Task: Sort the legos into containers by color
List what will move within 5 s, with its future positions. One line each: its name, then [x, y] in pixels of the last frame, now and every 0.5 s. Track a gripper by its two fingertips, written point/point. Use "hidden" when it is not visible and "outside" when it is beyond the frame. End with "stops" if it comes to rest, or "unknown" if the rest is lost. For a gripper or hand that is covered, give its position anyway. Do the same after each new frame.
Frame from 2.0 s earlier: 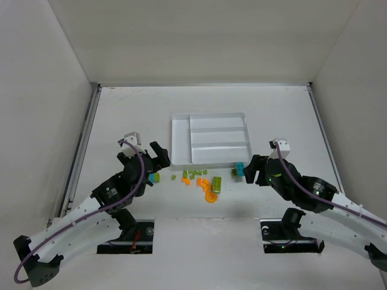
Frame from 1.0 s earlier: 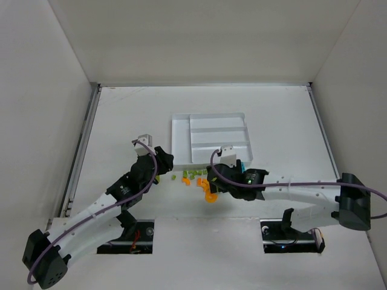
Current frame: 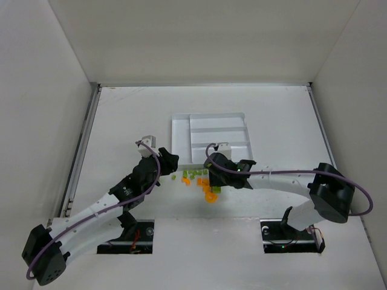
long lime green brick: [216, 184] [223, 173] [219, 154] [215, 151] [214, 151] [213, 150] [213, 149] [213, 148] [213, 148] [217, 151] [220, 156]
long teal brick: hidden [218, 166] [209, 150] [203, 147] [203, 147] [202, 145] [202, 144] [202, 143] [200, 142] [194, 140] [189, 138]
small teal brick: hidden [221, 163] [214, 147] [209, 145] [208, 146] [207, 145] [207, 143] [207, 142] [208, 143] [212, 146] [215, 151]
robot's left gripper: [168, 157]/[177, 156] [170, 159]/[179, 157] [185, 146]/[196, 143] [196, 145]/[203, 141] [200, 146]/[205, 143] [197, 144]/[201, 141] [195, 144]/[199, 141] [198, 143]/[202, 140] [200, 143]/[202, 140] [191, 140]/[193, 137] [185, 141]/[191, 138]
robot's right gripper: [211, 180]/[220, 179] [216, 176]/[223, 176] [213, 146]/[217, 147] [209, 142]/[210, 144] [209, 142]/[209, 144] [208, 141]/[208, 144] [209, 139]/[209, 142] [208, 138]/[208, 142] [207, 138]/[206, 141] [214, 141]/[213, 144] [215, 147]/[216, 150]

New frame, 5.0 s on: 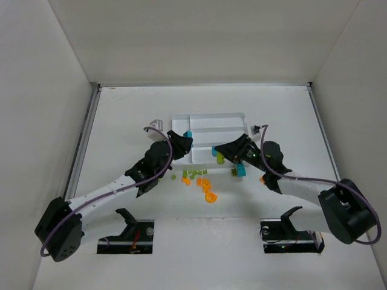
long lime green brick: [220, 156] [230, 164] [232, 167] [229, 167] [219, 159] [211, 150] [207, 146] [206, 145] [203, 143] [203, 142] [209, 143]
small teal brick: [215, 151] [225, 158] [228, 162] [224, 162] [213, 155] [206, 145] [201, 141] [201, 140] [198, 139] [196, 138] [188, 137]
robot's left gripper: [185, 141]/[191, 138] [184, 143]/[191, 141] [189, 132]/[196, 131] [178, 133]/[190, 130] [185, 145]/[195, 140] [199, 148]/[202, 140] [201, 145]/[203, 139] [200, 142]/[201, 138] [197, 141]/[198, 137] [196, 141]/[197, 137] [185, 141]/[186, 137]
robot's right gripper: [215, 148]/[216, 150] [225, 155]/[229, 156] [229, 160]/[233, 160] [227, 161]/[232, 162] [214, 151]/[217, 153] [207, 139]/[208, 143] [203, 137]/[202, 141] [202, 135]/[201, 140] [205, 136]/[203, 144] [201, 145]/[201, 148] [208, 143]/[208, 146]

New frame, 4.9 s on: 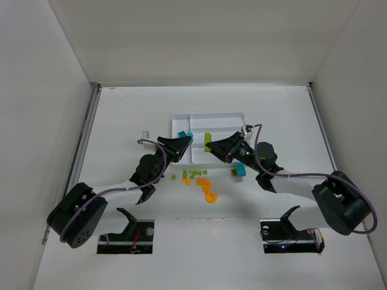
long lime green brick: [208, 142] [216, 147] [213, 138] [210, 125] [206, 114] [202, 119] [201, 122] stops
small teal brick: [190, 138] [181, 134] hidden hidden [180, 146] [180, 146] [180, 146] hidden hidden hidden [180, 146]
rounded teal printed brick: [240, 169] [240, 169] [240, 169] [240, 169] [240, 169] [240, 169] [240, 169] [240, 169] [240, 169] [237, 167] [230, 160]
small curved lime brick: [234, 172] [234, 172] [234, 172] [234, 172] [234, 172] [234, 172] [234, 172] [234, 172] [234, 172] [230, 168] [223, 161]
robot's left gripper: [189, 140]/[190, 137] [178, 137]/[182, 133] [177, 140]/[184, 138] [173, 143]/[185, 140] [167, 144]/[178, 140] [167, 143]/[177, 139] [167, 143]/[178, 139] [175, 146]/[186, 144] [183, 148]/[192, 146] [200, 152]/[209, 152] [208, 156]/[217, 154]
robot's right gripper: [207, 144]/[207, 147] [214, 150]/[216, 152] [213, 146]/[217, 147] [207, 124]/[211, 126] [205, 118]/[210, 119] [199, 121]/[207, 124] [218, 133]/[220, 133] [235, 160]/[249, 162] [236, 166]/[246, 167] [238, 161]/[244, 162] [230, 155]/[235, 157]

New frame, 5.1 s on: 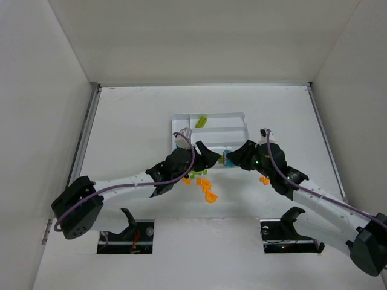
rounded teal printed brick: [228, 158] [224, 153] [220, 149] [216, 145] [213, 144] [210, 146] [213, 144] [199, 144] [184, 143] [182, 133] [183, 124]
small curved lime brick: [221, 159] [217, 153] [212, 149] [208, 147] [205, 146] [202, 148] [193, 146] hidden hidden hidden hidden
robot's left gripper: [209, 157]/[219, 155] [209, 158]/[219, 155] [206, 155]/[213, 149] [205, 147]/[209, 139] [204, 142]/[206, 135] [202, 141]/[204, 136] [193, 141]/[196, 137] [176, 140]/[182, 136] [168, 147]/[176, 143] stops
robot's right gripper: [228, 154]/[233, 156] [225, 149]/[228, 151] [220, 145]/[222, 148] [217, 140]/[218, 143] [212, 139]/[212, 142] [210, 139]/[211, 142] [217, 138]/[217, 142] [194, 138]/[197, 141] [184, 144]/[189, 146] [180, 126]/[185, 127] [180, 120]/[190, 122]

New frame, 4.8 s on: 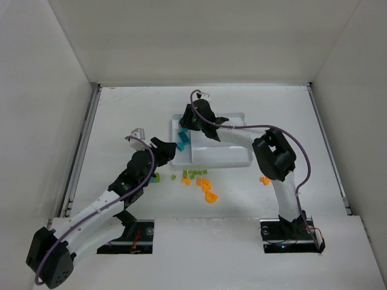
robot's left gripper: [166, 147]/[174, 143] [177, 143]/[186, 140] [204, 120]/[215, 119] [212, 116]/[222, 117] [209, 118]/[223, 121] [191, 110]/[198, 110] [146, 150]/[154, 146] [128, 165]/[138, 155] [129, 169]/[138, 158] stops
robot's right gripper: [181, 122]/[188, 123] [200, 121]/[205, 122] [241, 138]/[243, 139] [241, 138]/[244, 139] [241, 137]/[244, 138] [217, 148]/[219, 148] [168, 186]/[175, 176] [158, 185]/[164, 172] [154, 183]/[159, 170] [151, 184]/[154, 174] [149, 184]/[153, 174]

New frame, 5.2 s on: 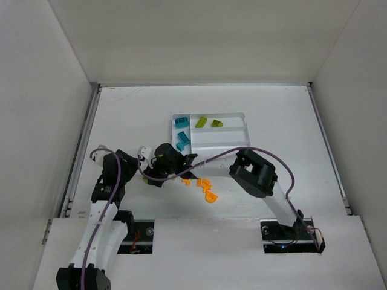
wide lime green brick: [146, 178] hidden [154, 175] [175, 170] [180, 162] hidden hidden hidden hidden hidden hidden
teal and lime square block: hidden hidden [161, 176] [181, 173] [186, 165] [186, 165] [186, 165] [186, 164] [195, 157] [211, 144] [232, 134]
robot's left gripper: [129, 170]/[137, 160] [130, 172]/[138, 162] [134, 170]/[143, 159] [163, 155]/[169, 145] [174, 162]/[183, 155] [178, 162]/[186, 156] [177, 160]/[185, 154] [178, 158]/[184, 154] [170, 151]/[177, 147] [188, 128]/[196, 124] [211, 117]/[220, 116]
robot's right gripper: [149, 183]/[153, 174] [151, 182]/[154, 174] [159, 181]/[161, 174] [178, 176]/[181, 171] [182, 169]/[185, 164] [181, 168]/[185, 163] [181, 168]/[185, 164] [181, 167]/[185, 162] [185, 164]/[189, 159] [206, 144]/[212, 142] [227, 133]/[233, 134]

